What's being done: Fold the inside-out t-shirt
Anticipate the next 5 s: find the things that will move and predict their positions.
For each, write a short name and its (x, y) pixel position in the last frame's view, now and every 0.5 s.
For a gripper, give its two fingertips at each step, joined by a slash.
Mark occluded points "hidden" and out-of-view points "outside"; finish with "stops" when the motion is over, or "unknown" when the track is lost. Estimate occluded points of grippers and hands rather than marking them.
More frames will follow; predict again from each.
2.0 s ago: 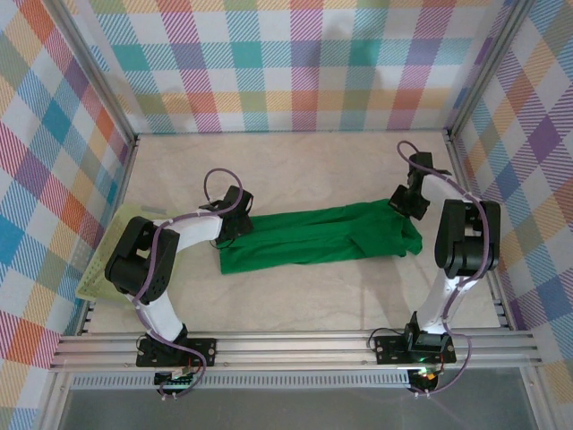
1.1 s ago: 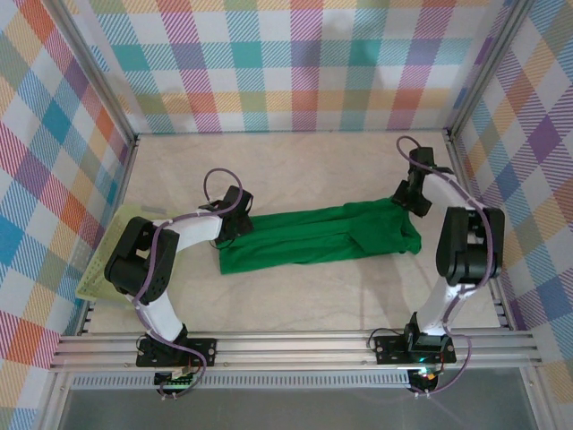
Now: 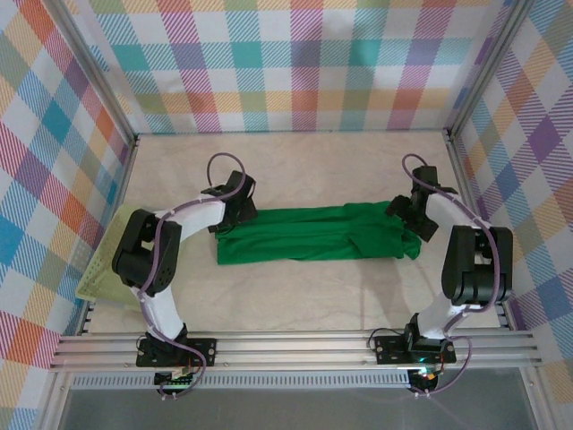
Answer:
green t-shirt: (321, 233) (321, 232) (316, 230) (318, 234) (326, 233) (319, 233) (301, 235) (290, 236) stops
robot's left gripper: (218, 222)/(246, 212) (227, 238)/(255, 230) (224, 235)/(250, 225) (228, 236)/(255, 227) (232, 236)/(259, 227) (230, 244)/(244, 240) (234, 243)/(243, 240) (235, 243)/(243, 240) (222, 250)/(236, 244) (252, 227)/(273, 222) (264, 231)/(270, 230)
robot's right gripper: (394, 216)/(418, 233) (391, 222)/(415, 237) (388, 222)/(399, 229) (399, 225)/(400, 226) (415, 205)/(416, 205) (338, 194)/(339, 194) (284, 207)/(285, 207) (262, 208)/(263, 208) (251, 205)/(268, 206) (316, 212)/(335, 214) (312, 207)/(331, 209)

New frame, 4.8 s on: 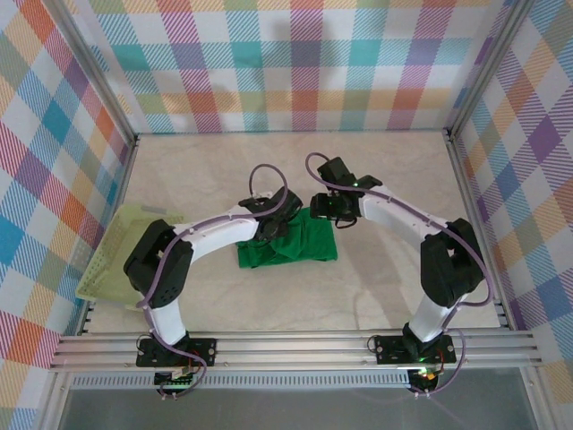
green t-shirt: (288, 236) (284, 238) (291, 241) (309, 238) (307, 241) (306, 243) (306, 243) (306, 243) (306, 242) (303, 236) (300, 233)
robot's left gripper: (261, 229)/(276, 227) (249, 246)/(251, 245) (263, 233)/(264, 233) (275, 215)/(277, 215) (248, 229)/(255, 228) (278, 209)/(284, 207) (282, 204)/(300, 211) (287, 197)/(308, 213) (294, 200)/(301, 204) (273, 191)/(276, 191) (267, 194)/(271, 193)
robot's right gripper: (317, 211)/(336, 213) (308, 211)/(321, 212) (335, 238)/(343, 240) (328, 229)/(338, 231) (328, 240)/(334, 242) (329, 265)/(337, 267) (341, 211)/(354, 215) (343, 211)/(357, 215) (343, 211)/(357, 215) (334, 202)/(347, 206) (323, 195)/(336, 198)

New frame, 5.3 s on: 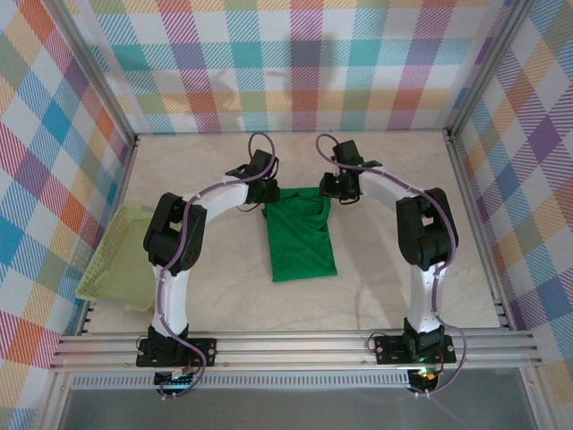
green t-shirt: (300, 233) (300, 233) (300, 233) (298, 226) (296, 226) (296, 226) (297, 226) (300, 224) (301, 217) (301, 175) (304, 186)
robot's left gripper: (266, 194)/(272, 193) (267, 194)/(272, 194) (265, 198)/(270, 198) (258, 191)/(263, 190) (249, 198)/(257, 194) (240, 208)/(258, 199) (258, 208)/(270, 202) (268, 203)/(275, 199) (271, 199)/(272, 198) (272, 160)/(272, 160) (279, 145)/(279, 145)
robot's right gripper: (323, 191)/(331, 193) (318, 196)/(328, 197) (323, 191)/(323, 191) (318, 175)/(318, 175) (312, 177)/(318, 177) (312, 186)/(330, 187) (305, 188)/(319, 191) (304, 195)/(312, 197) (311, 188)/(313, 188) (316, 152)/(317, 152) (316, 136)/(316, 136)

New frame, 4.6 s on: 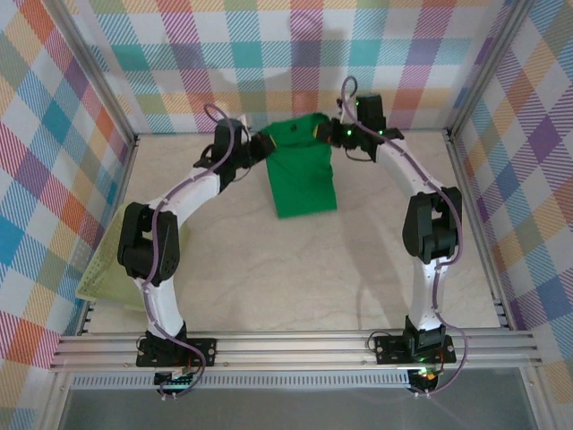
green t-shirt: (301, 165) (305, 192) (308, 212) (310, 227) (311, 242) (315, 189) (309, 179) (312, 222) (314, 227) (315, 220) (315, 216)
robot's left gripper: (271, 143)/(272, 143) (283, 171)/(284, 171) (288, 224)/(289, 224) (286, 231)/(287, 231) (288, 243)/(289, 243) (283, 173)/(284, 173) (280, 156)/(281, 156) (285, 242)/(286, 242) (286, 206)/(287, 206) (283, 206)/(289, 205) (262, 203)/(288, 198)
robot's right gripper: (316, 134)/(317, 134) (317, 157)/(318, 157) (329, 212)/(330, 212) (331, 223)/(332, 224) (332, 232)/(333, 232) (331, 163)/(332, 163) (328, 143)/(329, 143) (332, 227)/(333, 227) (330, 198)/(331, 199) (335, 202)/(337, 203) (340, 190)/(358, 195)

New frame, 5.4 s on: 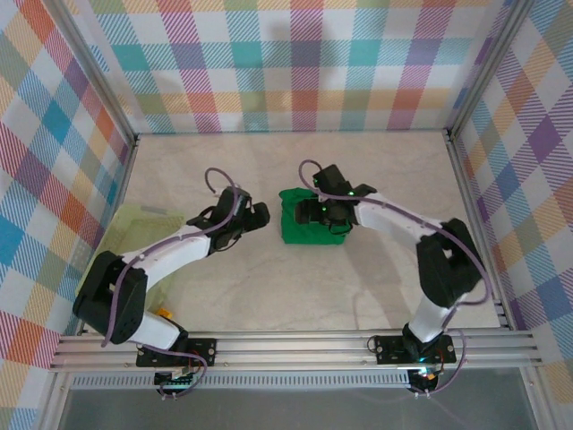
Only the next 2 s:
green t-shirt: (315, 216) (336, 197) (377, 168) (383, 168) (383, 168)
robot's left gripper: (235, 220)/(261, 211) (209, 210)/(237, 197) (188, 212)/(217, 197) (172, 215)/(205, 205) (181, 219)/(213, 217)
robot's right gripper: (302, 215)/(327, 217) (326, 199)/(351, 201) (369, 171)/(393, 170) (377, 183)/(407, 184) (376, 206)/(405, 206)

